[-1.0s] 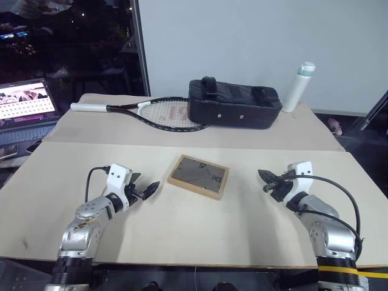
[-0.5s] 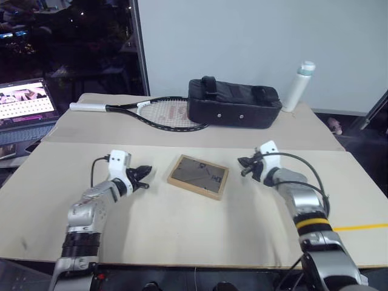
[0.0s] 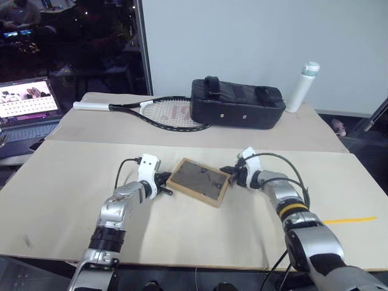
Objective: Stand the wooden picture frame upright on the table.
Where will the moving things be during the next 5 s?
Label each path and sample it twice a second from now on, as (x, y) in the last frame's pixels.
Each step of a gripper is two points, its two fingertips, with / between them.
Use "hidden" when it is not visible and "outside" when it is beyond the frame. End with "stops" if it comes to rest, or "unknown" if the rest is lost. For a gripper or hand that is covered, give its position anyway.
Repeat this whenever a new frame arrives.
wooden picture frame: (199, 182) (201, 204) (194, 205) (196, 206) (186, 209) (186, 210) (187, 208) (177, 201) (182, 196) (182, 191) (173, 188)
left gripper: (172, 174)/(170, 173) (172, 178)/(170, 177) (157, 197)/(155, 196) (175, 222)/(174, 221) (163, 219)/(160, 219) (157, 219)/(149, 227) (192, 213)/(183, 218) (177, 216)/(172, 218) (180, 213)/(175, 215) (181, 207)/(176, 209) (171, 201)/(167, 204)
right gripper: (219, 169)/(221, 168) (220, 197)/(221, 196) (216, 206)/(217, 204) (217, 209)/(218, 207) (209, 218)/(210, 216) (215, 215)/(216, 213) (209, 217)/(210, 215) (225, 174)/(226, 172) (190, 197)/(195, 179) (194, 203)/(202, 174) (221, 187)/(225, 164)

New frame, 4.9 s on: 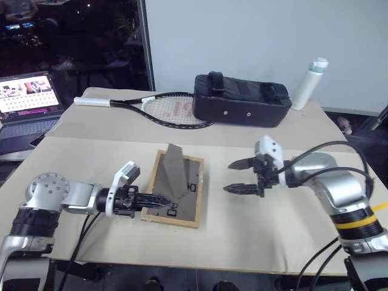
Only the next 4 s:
wooden picture frame: (174, 188) (172, 188) (173, 187) (171, 185) (194, 168) (214, 159) (221, 162) (218, 166) (216, 167)
left gripper: (172, 202)/(167, 205) (168, 195)/(164, 199) (169, 192)/(165, 196) (163, 188)/(160, 194) (152, 172)/(156, 178) (156, 168)/(149, 164) (162, 177)/(149, 168) (163, 186)/(147, 177) (156, 185)/(138, 178)
right gripper: (223, 189)/(228, 167) (212, 179)/(215, 153) (193, 181)/(193, 162) (191, 178)/(191, 164) (206, 174)/(207, 164) (216, 176)/(219, 172) (215, 189)/(220, 185) (233, 202)/(244, 193) (262, 181)/(283, 174)

